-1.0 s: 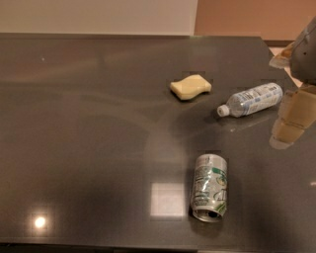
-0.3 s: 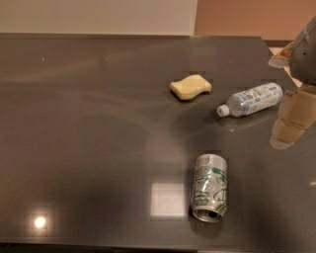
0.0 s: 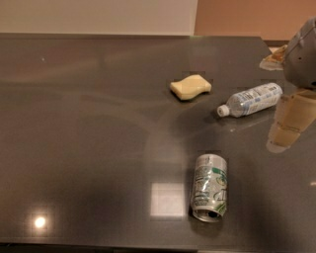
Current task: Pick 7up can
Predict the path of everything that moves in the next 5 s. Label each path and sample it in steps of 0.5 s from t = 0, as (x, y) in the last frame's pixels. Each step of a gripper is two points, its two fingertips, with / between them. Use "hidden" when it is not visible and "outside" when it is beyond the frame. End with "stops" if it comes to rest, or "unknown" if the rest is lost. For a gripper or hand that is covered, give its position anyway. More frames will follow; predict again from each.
silver and green 7up can: (209, 188) (209, 188) (209, 188) (209, 188) (209, 188) (209, 188) (208, 187) (207, 187) (204, 186) (206, 161) (207, 129)
robot gripper: (260, 67)/(272, 150) (232, 78)/(263, 163) (205, 90)/(258, 173) (194, 107)/(260, 180) (183, 124)/(261, 186) (178, 141)/(256, 190) (184, 156)/(241, 189) (189, 167)/(230, 188) (190, 167)/(228, 187) (193, 143)/(230, 166) (198, 112)/(231, 137)

